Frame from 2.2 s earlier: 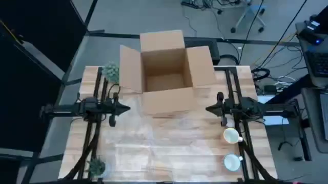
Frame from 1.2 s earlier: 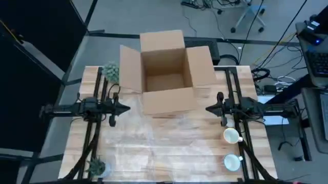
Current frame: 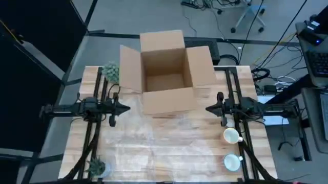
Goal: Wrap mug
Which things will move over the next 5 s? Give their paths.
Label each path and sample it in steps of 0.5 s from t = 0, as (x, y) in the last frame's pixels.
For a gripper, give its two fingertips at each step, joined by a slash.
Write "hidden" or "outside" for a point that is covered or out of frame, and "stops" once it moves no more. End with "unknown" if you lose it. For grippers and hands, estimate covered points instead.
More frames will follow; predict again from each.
right gripper: (206, 108)/(206, 109) (206, 108)/(206, 109) (206, 108)/(206, 109) (206, 108)/(206, 109) (206, 108)/(206, 109) (206, 108)/(206, 109) (208, 104)/(208, 106) (205, 104)/(205, 105) (212, 103)/(212, 105) (219, 104)/(220, 108) (220, 109)/(224, 116)

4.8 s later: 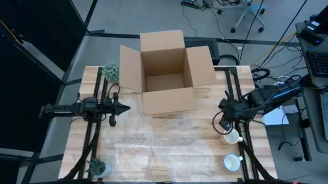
right gripper: (220, 106)/(223, 112) (220, 114)/(225, 123) (221, 121)/(226, 128) (222, 128)/(227, 133) (220, 134)/(224, 137) (206, 135)/(209, 138) (192, 137)/(194, 139) (185, 123)/(186, 125) (194, 138)/(194, 140) (191, 139)/(191, 141) (190, 140)/(190, 142)

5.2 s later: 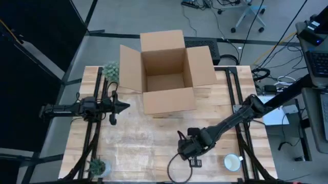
right gripper: (190, 140)/(191, 142) (189, 144)/(191, 152) (188, 144)/(191, 152) (192, 150)/(195, 158) (202, 166)/(207, 173) (206, 177)/(211, 182) (204, 178)/(207, 181) (201, 178)/(203, 180) (196, 168)/(198, 170) (194, 159)/(196, 161) (192, 147)/(194, 149)

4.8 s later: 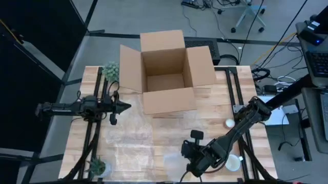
right gripper: (193, 153)/(195, 154) (191, 139)/(193, 141) (189, 132)/(199, 140) (206, 150)/(214, 158) (201, 162)/(209, 170) (196, 166)/(203, 174) (192, 166)/(200, 174) stops

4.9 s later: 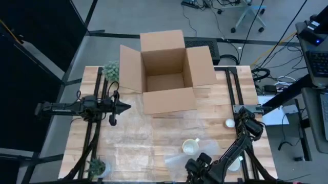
clear bubble wrap sheet: (188, 146) (188, 146) (188, 146) (188, 146) (188, 146) (188, 146) (188, 144) (188, 141) (188, 139) stops
right gripper: (193, 166)/(200, 173) (192, 166)/(200, 174) (191, 168)/(199, 175) (189, 169)/(197, 177) (187, 169)/(194, 175) (191, 170)/(195, 174) (193, 162)/(195, 164) (193, 148)/(195, 149) (195, 141)/(199, 143) (198, 138)/(204, 143) (201, 135)/(210, 142)

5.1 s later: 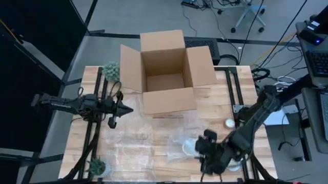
open cardboard box: (166, 73) (173, 74) (173, 74) (173, 74) (174, 73) (175, 73) (177, 72) stops
left gripper: (133, 111)/(133, 109) (140, 127)/(140, 125) (140, 124)/(140, 123) (139, 126)/(139, 125) (152, 136)/(152, 135) (156, 134)/(156, 132) (159, 131)/(159, 130) (162, 130)/(162, 128) (164, 131)/(164, 130) (166, 133)/(166, 132) (166, 134)/(166, 133)
right gripper: (199, 143)/(208, 150) (195, 149)/(202, 154) (192, 141)/(195, 143) (194, 144)/(196, 145) (195, 144)/(197, 145) (195, 142)/(197, 144) stops

